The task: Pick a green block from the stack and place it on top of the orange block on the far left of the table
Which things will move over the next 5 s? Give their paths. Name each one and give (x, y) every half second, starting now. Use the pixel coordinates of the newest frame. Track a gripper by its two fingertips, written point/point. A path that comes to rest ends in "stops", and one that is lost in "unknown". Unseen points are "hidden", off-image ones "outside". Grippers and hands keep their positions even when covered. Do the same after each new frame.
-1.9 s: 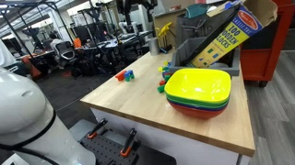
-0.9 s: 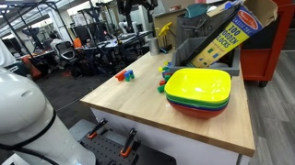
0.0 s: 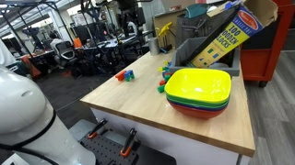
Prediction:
gripper: (141, 36)/(128, 37) (139, 47)/(130, 47) (139, 48)/(130, 47) (140, 58)/(134, 56) (142, 66)/(141, 62) (149, 71)/(149, 66) (156, 76)/(157, 70) (163, 79)/(164, 72) (168, 80)/(169, 73) (168, 81)/(169, 75) (166, 82)/(166, 76)

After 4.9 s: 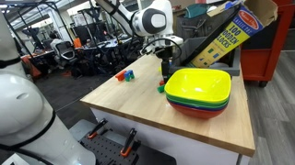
green wooden block: (167, 78) (167, 77) (166, 75) (164, 70) (153, 58) (139, 51) (129, 50) (124, 53) (119, 57) (119, 60) (121, 62)
gripper: (167, 82)/(167, 76) (165, 81)/(165, 76) (166, 80)/(166, 78) (163, 72)/(163, 70) (152, 59)/(150, 57) (138, 52)/(136, 51) (129, 50)/(126, 50) (124, 54)/(121, 53) (119, 59)/(116, 58) (118, 61)/(115, 61) (121, 62)/(119, 62)

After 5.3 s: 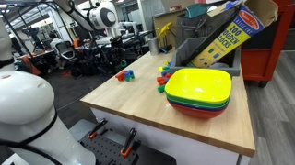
green wooden block: (123, 64) (122, 65) (122, 67) (121, 68) (120, 69) (120, 70) stops
gripper: (124, 64)/(121, 64) (123, 65)/(120, 65) (122, 69)/(120, 68) (121, 69)/(119, 68) (120, 70)/(117, 69) (121, 71)/(118, 71) (122, 71)/(117, 70) (123, 68)/(115, 66) (126, 61)/(118, 59) (134, 57)/(126, 55) (142, 57)/(135, 55)

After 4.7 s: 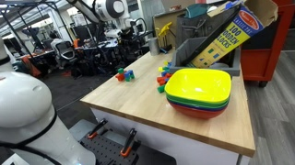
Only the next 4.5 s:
gripper: (136, 57)/(129, 55) (146, 58)/(138, 56) (155, 63)/(146, 61) (160, 71)/(149, 69) (162, 76)/(150, 73) (163, 76)/(151, 73) (155, 70)/(142, 68) (145, 59)/(132, 58) (137, 49)/(124, 48) (131, 42)/(118, 41)

